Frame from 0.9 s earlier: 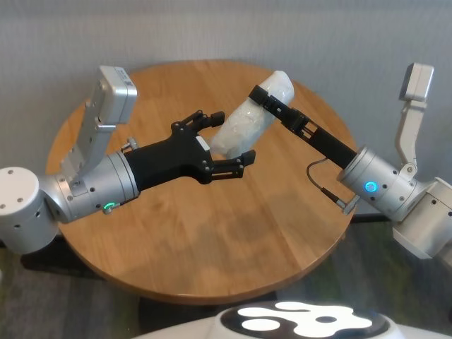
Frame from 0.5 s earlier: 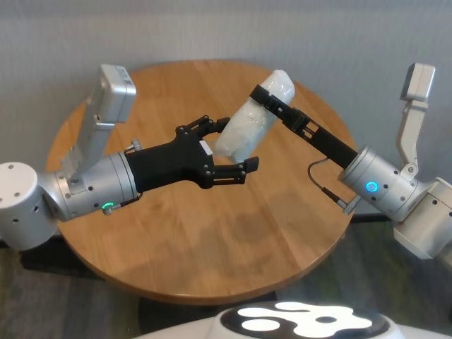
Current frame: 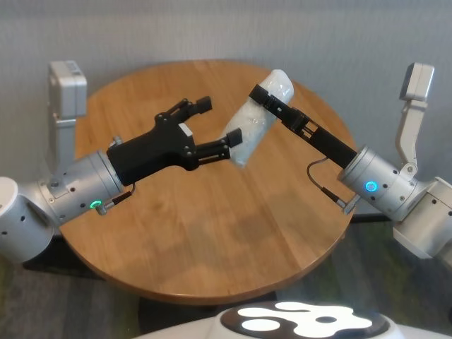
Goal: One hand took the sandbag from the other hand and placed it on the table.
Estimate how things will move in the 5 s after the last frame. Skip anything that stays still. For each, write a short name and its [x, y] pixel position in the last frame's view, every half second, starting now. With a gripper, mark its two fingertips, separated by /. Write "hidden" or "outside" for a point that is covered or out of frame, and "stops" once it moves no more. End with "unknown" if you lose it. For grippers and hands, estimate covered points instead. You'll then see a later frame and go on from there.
white plastic-wrapped sandbag: [256, 117] [255, 118] [254, 119] [254, 120] [255, 121] [257, 121] [280, 131] [305, 148] [318, 165] [326, 176] [327, 177]
left gripper: [210, 103]/[239, 135] [186, 102]/[220, 127] [162, 100]/[201, 119] [144, 99]/[186, 113] stops
right gripper: [252, 91]/[257, 98] [252, 91]/[257, 98] [252, 91]/[257, 98] [252, 91]/[257, 98] [253, 93]/[258, 100] [254, 95]/[258, 102] [273, 107]/[278, 114] [295, 126]/[300, 131] [306, 145]/[311, 148] [312, 156]/[319, 158] [309, 156]/[321, 159]

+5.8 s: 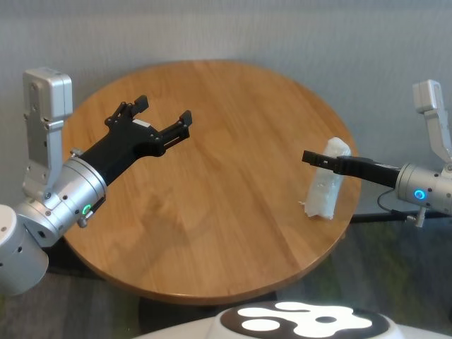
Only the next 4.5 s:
white plastic-wrapped sandbag: [328, 179] [325, 177] [319, 176] [315, 176] stops
left gripper: [145, 100]/[188, 114] [145, 100]/[188, 114] [145, 100]/[188, 114] [145, 100]/[188, 114] [145, 100]/[188, 114] [139, 100]/[182, 113] [124, 103]/[169, 114] [109, 108]/[156, 117] [102, 110]/[150, 118] [102, 110]/[150, 116]
right gripper: [304, 156]/[326, 160] [295, 138]/[321, 138] [275, 125]/[302, 119] [261, 125]/[288, 116] [253, 131]/[281, 119] [238, 130]/[268, 108] [219, 125]/[250, 94] [197, 120]/[229, 89] [180, 112]/[214, 80] [178, 115]/[212, 84]

